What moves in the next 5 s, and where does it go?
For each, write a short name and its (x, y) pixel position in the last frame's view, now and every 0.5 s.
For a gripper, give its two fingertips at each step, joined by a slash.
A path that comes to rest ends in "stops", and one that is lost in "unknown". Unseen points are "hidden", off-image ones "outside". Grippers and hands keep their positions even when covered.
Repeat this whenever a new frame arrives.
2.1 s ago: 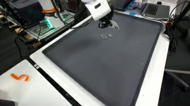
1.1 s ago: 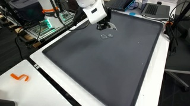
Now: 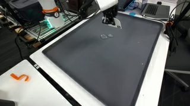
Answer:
white scraper with markers: (113, 23) (114, 21) (115, 19) (116, 16) (116, 16) (117, 16) (118, 16) (114, 20) (108, 23) (105, 26) (105, 29)
gripper: (113, 25)/(114, 24) (116, 23)/(116, 23) (117, 21)/(117, 21) (117, 19)/(117, 19) (118, 18)/(118, 18) (119, 19)/(119, 19) (119, 19)/(119, 18) (116, 22)/(116, 22) (108, 26)/(108, 26) (107, 29)/(107, 29) (106, 31)/(107, 31)

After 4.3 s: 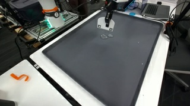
white scraper with markers: (106, 24) (105, 28) (105, 29) (106, 31) (107, 33) (107, 34) (107, 34) (106, 34) (104, 33) (103, 33) (101, 33)
gripper: (107, 27)/(107, 27) (106, 31)/(107, 31) (107, 31)/(107, 31) (108, 33)/(108, 33) (109, 35)/(109, 35) (108, 35)/(108, 35) (108, 36)/(108, 35) (107, 35)/(107, 35) (105, 35)/(105, 35) (104, 35)/(105, 35) (103, 35)/(103, 35)

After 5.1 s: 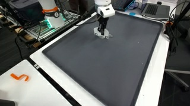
white scraper with markers: (101, 33) (99, 33) (96, 33) (94, 31) (97, 26) (102, 22) (105, 19) (108, 15) (112, 10) (115, 10) (118, 12)
large clear gel blob: (102, 37) (100, 38) (98, 38) stops
gripper: (103, 35)/(103, 35) (100, 36)/(100, 35) (97, 36)/(98, 35) (95, 33)/(95, 33) (99, 28)/(99, 28) (105, 23)/(106, 22) (106, 22)/(107, 21) (110, 18)/(110, 18) (113, 12)/(114, 12) (116, 13)/(116, 13) (119, 14)/(119, 14)

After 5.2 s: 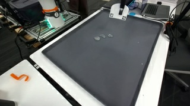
white scraper with markers: (119, 12) (122, 10) (123, 10) (123, 9) (119, 12) (117, 14) (119, 14) (123, 15) (123, 16) (117, 19) (112, 19)
gripper: (121, 15)/(121, 15) (123, 13)/(123, 13) (125, 12)/(125, 12) (124, 12)/(124, 12) (119, 15)/(119, 15) (117, 18)/(117, 17) (119, 17)/(120, 17) (124, 18)/(124, 18) (125, 20)/(125, 20) (118, 22)/(118, 21) (113, 22)/(113, 22)

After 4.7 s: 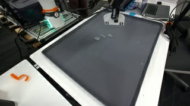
white scraper with markers: (114, 19) (110, 19) (107, 18) (105, 18) (104, 18) (104, 17) (105, 16) (108, 15) (112, 12) (115, 12) (112, 19)
gripper: (116, 22)/(116, 22) (112, 21)/(112, 21) (109, 21)/(109, 20) (107, 20)/(107, 19) (106, 19)/(106, 19) (107, 17)/(107, 17) (107, 18)/(107, 17) (110, 17)/(110, 16) (115, 15)/(115, 15) (117, 13)/(117, 13) (115, 19)/(115, 19)

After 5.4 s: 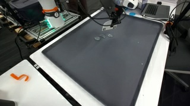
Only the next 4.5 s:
white scraper with markers: (110, 25) (109, 28) (109, 31) (108, 32) (108, 32) (109, 32) (110, 32) (109, 32) (108, 33) (106, 35)
gripper: (111, 27)/(111, 27) (111, 30)/(111, 29) (112, 32)/(112, 31) (111, 33)/(111, 33) (111, 33)/(111, 33) (112, 32)/(112, 32) (113, 32)/(113, 32) (113, 33)/(112, 33) (111, 35)/(111, 34) (108, 38)/(108, 38)

